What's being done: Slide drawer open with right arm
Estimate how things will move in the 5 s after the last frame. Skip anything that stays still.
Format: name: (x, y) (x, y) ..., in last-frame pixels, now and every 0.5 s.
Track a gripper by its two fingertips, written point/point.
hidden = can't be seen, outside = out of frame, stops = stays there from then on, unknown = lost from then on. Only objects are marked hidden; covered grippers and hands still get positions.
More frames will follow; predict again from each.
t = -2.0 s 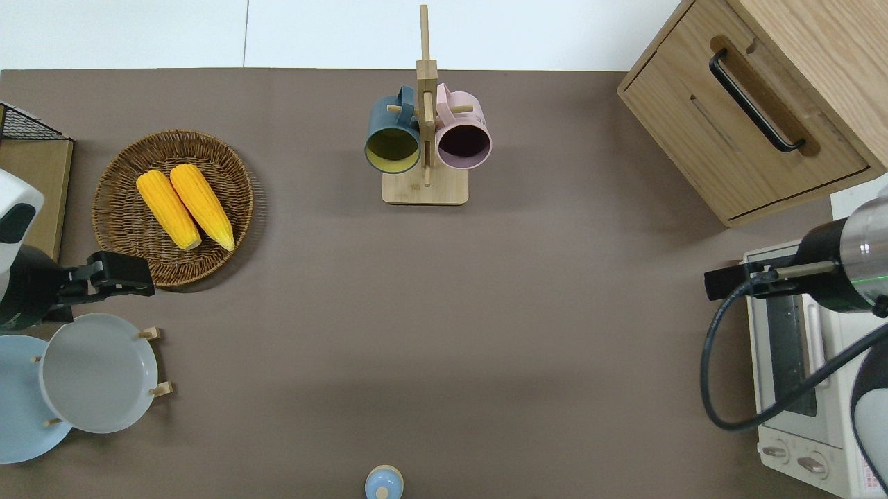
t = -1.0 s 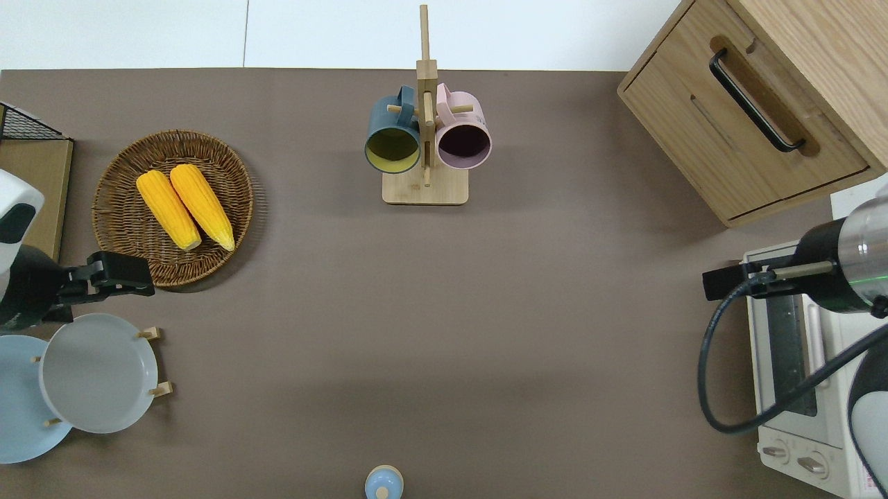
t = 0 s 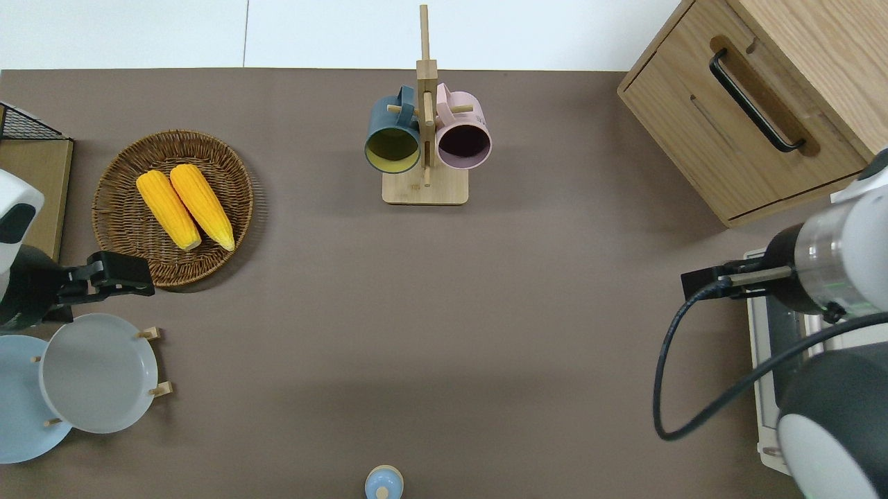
right gripper: (681, 276)/(687, 299) (707, 249)/(712, 268) (752, 211)/(754, 226) (731, 192)/(730, 203) (710, 173)/(706, 180) (718, 156)/(713, 163) (740, 128)/(735, 135) (765, 105)/(758, 113) (779, 91)/(772, 99) (777, 91)/(770, 99) (762, 102)/(757, 110)

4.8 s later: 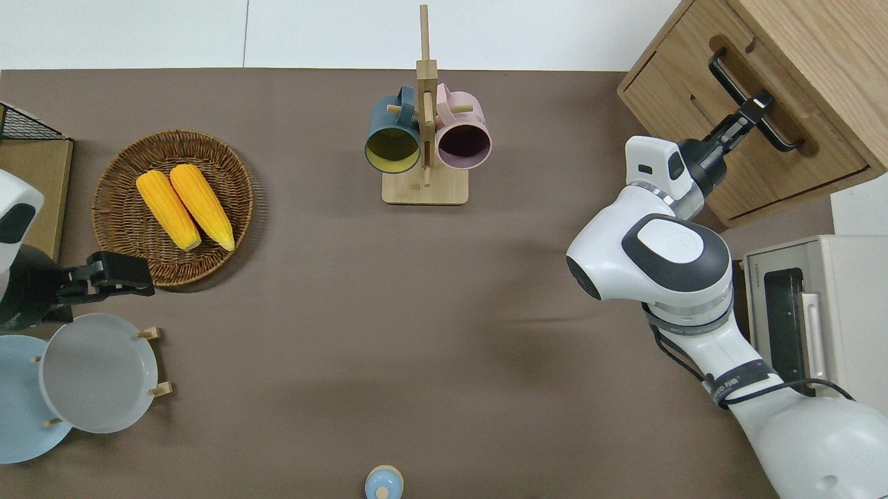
wooden drawer with black handle: (813, 67) (801, 73) (776, 90) (746, 111) (713, 134) (697, 153) stops
small green packet: hidden (788, 103) (759, 123) (725, 149) (688, 177) (669, 197) stops
right gripper: (769, 97)/(763, 105) (753, 110)/(747, 117) (720, 132)/(715, 139) (683, 160)/(677, 167) (642, 193)/(637, 198) (622, 215)/(616, 222) (624, 221)/(619, 228) (625, 226)/(620, 233) (618, 237)/(612, 244) (601, 261)/(596, 271) (595, 285)/(591, 298)

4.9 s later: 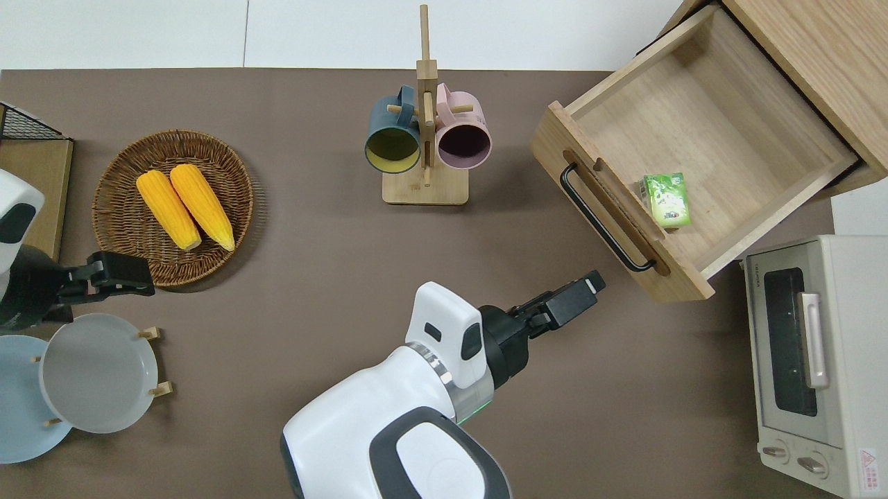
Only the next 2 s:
right gripper: (599, 277)/(594, 291) (583, 305)/(582, 319) (575, 326)/(578, 342) (627, 308)/(633, 332) (683, 286)/(687, 309)

